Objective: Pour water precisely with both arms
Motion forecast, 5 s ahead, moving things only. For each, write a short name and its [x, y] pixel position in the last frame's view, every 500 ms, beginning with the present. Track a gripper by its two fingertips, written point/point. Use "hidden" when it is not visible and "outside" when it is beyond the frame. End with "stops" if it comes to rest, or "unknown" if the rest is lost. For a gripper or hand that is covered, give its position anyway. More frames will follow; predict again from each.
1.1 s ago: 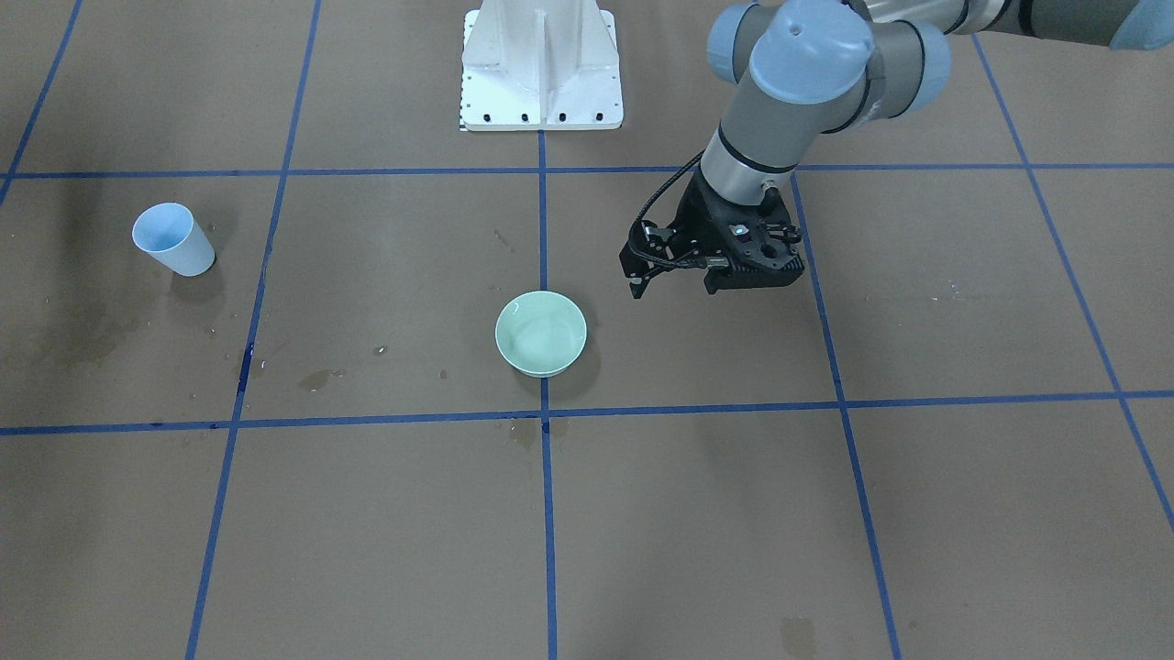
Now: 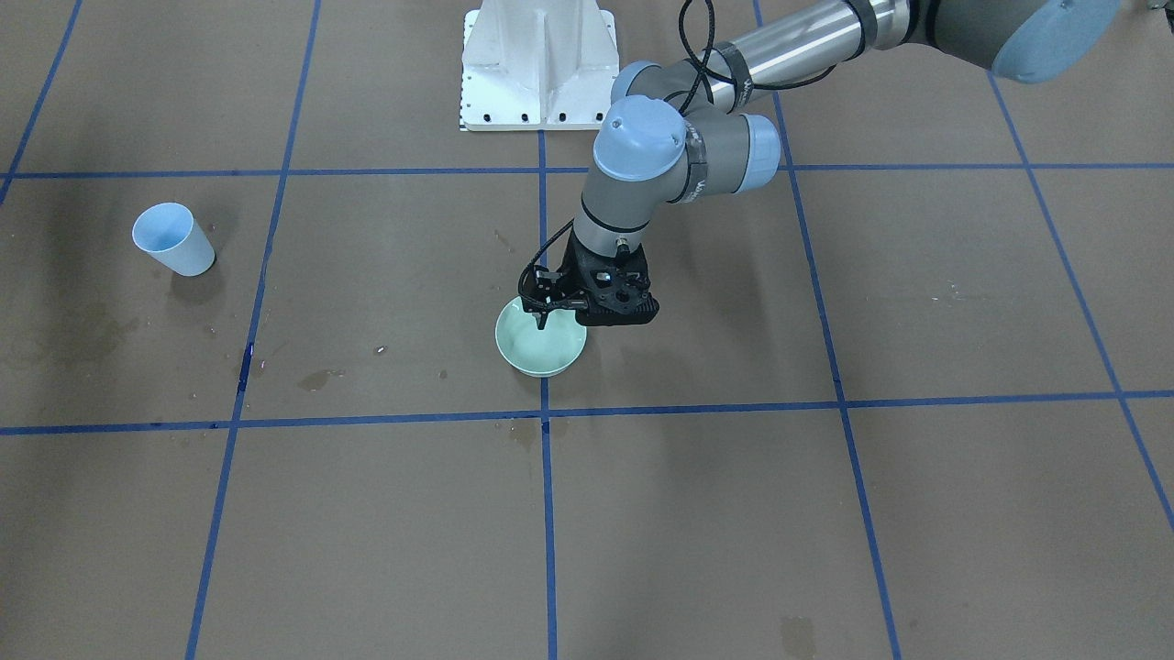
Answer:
pale green bowl: [541, 334] [541, 334] [541, 333] [541, 332] [544, 329] [643, 337] [747, 332] [847, 315] [947, 298] [947, 273] [925, 246]
robot's left gripper: [605, 322]/[543, 324] [606, 328]/[553, 331] [600, 333]/[567, 335] [586, 334]/[577, 335] [587, 327]/[585, 327] [650, 333]/[649, 333] [838, 343]/[837, 343] [966, 325]/[965, 325] [996, 299]/[995, 299] [981, 279]/[980, 279] [940, 240]/[939, 240]

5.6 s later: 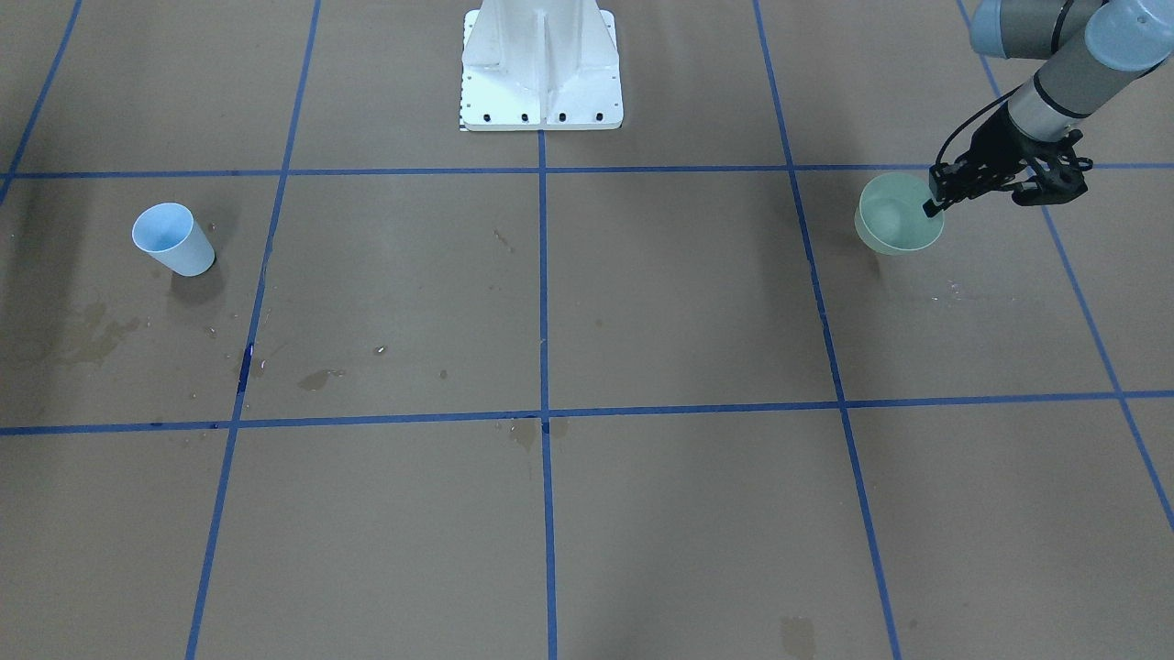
robot's left gripper: [928, 214]/[927, 214] [917, 216]/[916, 216] [909, 218]/[908, 218] [925, 218]/[894, 220] [938, 211]/[888, 212] [1039, 233]/[973, 232] [1171, 255]/[1093, 252] outside outside outside outside

